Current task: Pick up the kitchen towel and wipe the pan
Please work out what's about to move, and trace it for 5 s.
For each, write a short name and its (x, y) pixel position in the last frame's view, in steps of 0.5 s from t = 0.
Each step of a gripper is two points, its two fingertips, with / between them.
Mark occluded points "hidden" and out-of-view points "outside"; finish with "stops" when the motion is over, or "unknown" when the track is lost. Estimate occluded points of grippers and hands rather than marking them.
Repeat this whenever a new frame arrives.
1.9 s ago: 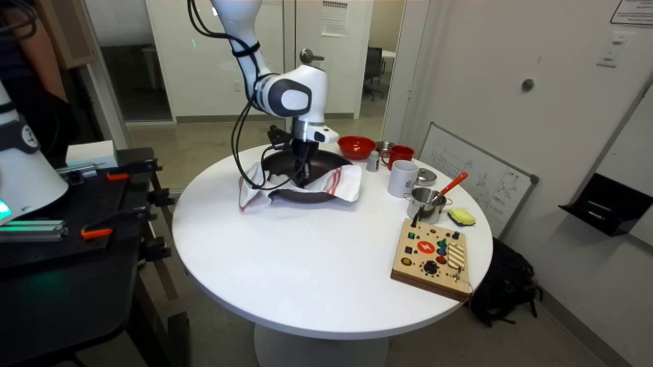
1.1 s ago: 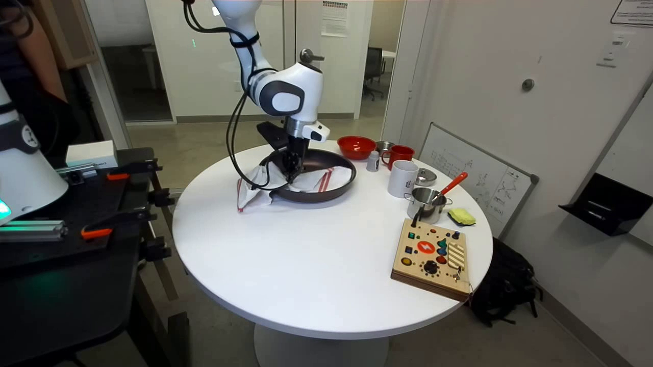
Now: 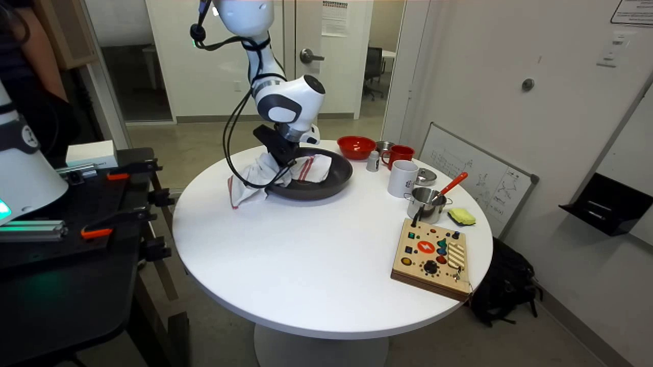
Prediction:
white towel with red stripes: (276, 174) (277, 171) (282, 169) (286, 167) (292, 166) (295, 168) (294, 169) (293, 171) (292, 172) stops
gripper: (274, 170)/(274, 169) (278, 168)/(277, 168) (286, 165)/(285, 164) (293, 162)/(293, 162) (311, 163)/(310, 162) (321, 165)/(321, 165) (329, 169)/(328, 168) (332, 173)/(331, 173) (336, 181)/(335, 180) (335, 185)/(334, 185) (333, 188)/(333, 188)

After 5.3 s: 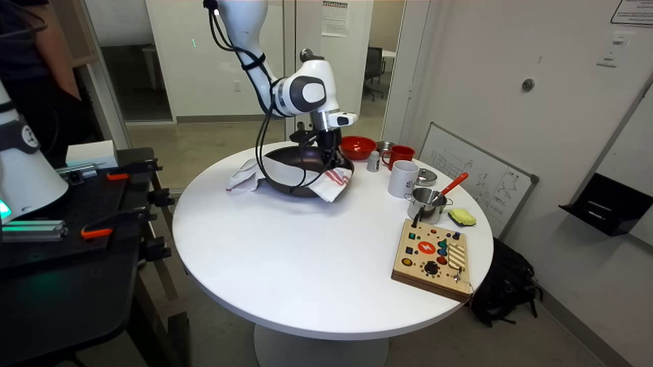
white towel with red stripes: (292, 176) (300, 178) (305, 183) (306, 187) (300, 191) (291, 196) (283, 201) (281, 208) (278, 215) (278, 222) (285, 229)
gripper: (338, 185)/(338, 185) (346, 175)/(345, 175) (353, 178)/(352, 178) (346, 183)/(346, 183) (342, 179)/(342, 179) (327, 170)/(327, 171) (297, 163)/(297, 164) (267, 157)/(268, 158) (262, 169)/(263, 169) (286, 197)/(287, 198) (307, 210)/(307, 211)

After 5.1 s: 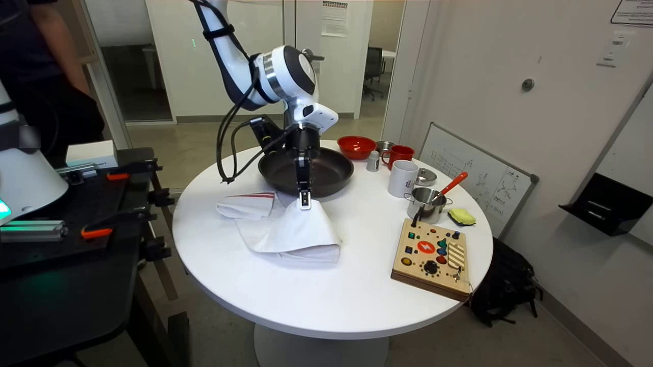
white towel with red stripes: (286, 229) (290, 233) (292, 239) (295, 244) stops
gripper: (308, 209)/(309, 210) (304, 201)/(304, 202) (311, 229)/(311, 230) (320, 254)/(321, 254) (325, 255)/(325, 255) (325, 247)/(334, 245) (320, 210)/(336, 204) (299, 202)/(316, 189) (268, 192)/(278, 175) (260, 199)/(258, 177) (265, 212)/(252, 187)

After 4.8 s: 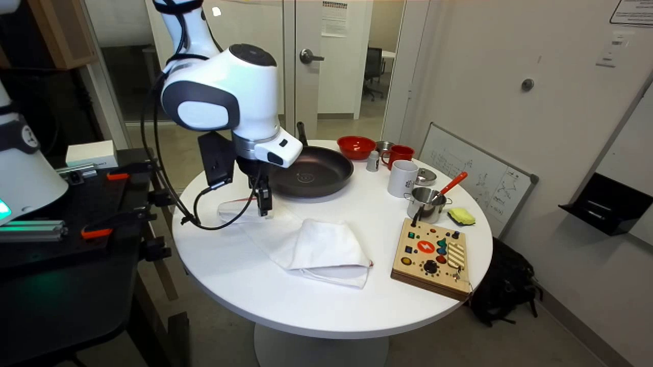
gripper: (265, 214)/(255, 189) (260, 201)/(241, 177) (235, 200)/(210, 176) (245, 213)/(220, 191) (262, 213)/(236, 195) (271, 220)/(246, 202) (266, 223)/(244, 202) (261, 224)/(240, 201) (258, 224)/(238, 201) stops

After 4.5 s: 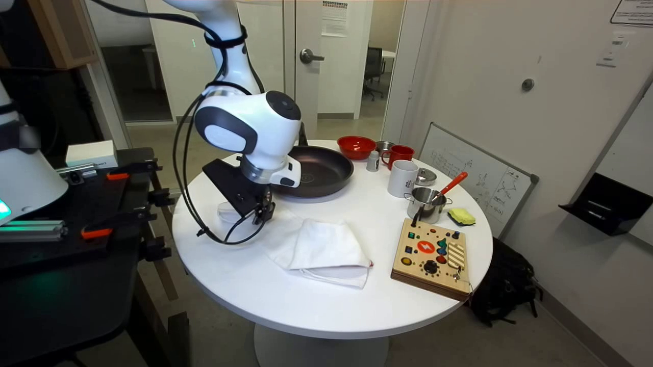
white towel with red stripes: (297, 242) (296, 240) (295, 239) (294, 238) (294, 237) (294, 235) (293, 232) (288, 229) (279, 224) stops
gripper: (256, 223)/(236, 200) (255, 220)/(236, 197) (252, 216)/(241, 203) (246, 210)/(246, 210) (246, 210)/(246, 209) (252, 201)/(252, 201) (251, 191)/(251, 190) (232, 173)/(232, 173) (205, 162)/(205, 162) (198, 174)/(198, 173) (207, 180)/(194, 167)

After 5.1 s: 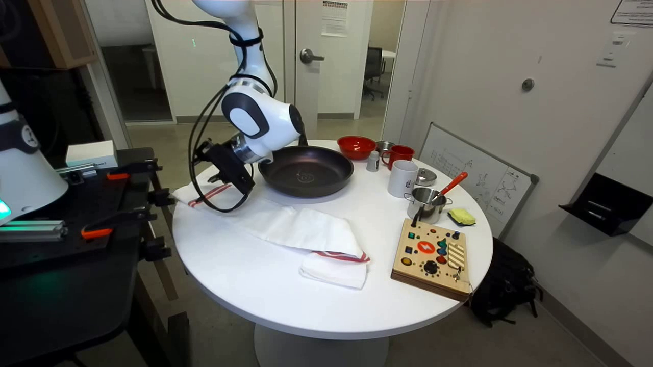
gripper: (210, 182)/(195, 167) (247, 198)/(222, 180) (269, 210)/(244, 193) (296, 218)/(268, 206) (304, 225)/(278, 212) (331, 216)/(309, 204) (342, 197)/(328, 188) (329, 200)/(322, 189) (331, 208)/(331, 200) (319, 211)/(329, 205) (318, 222)/(336, 212)

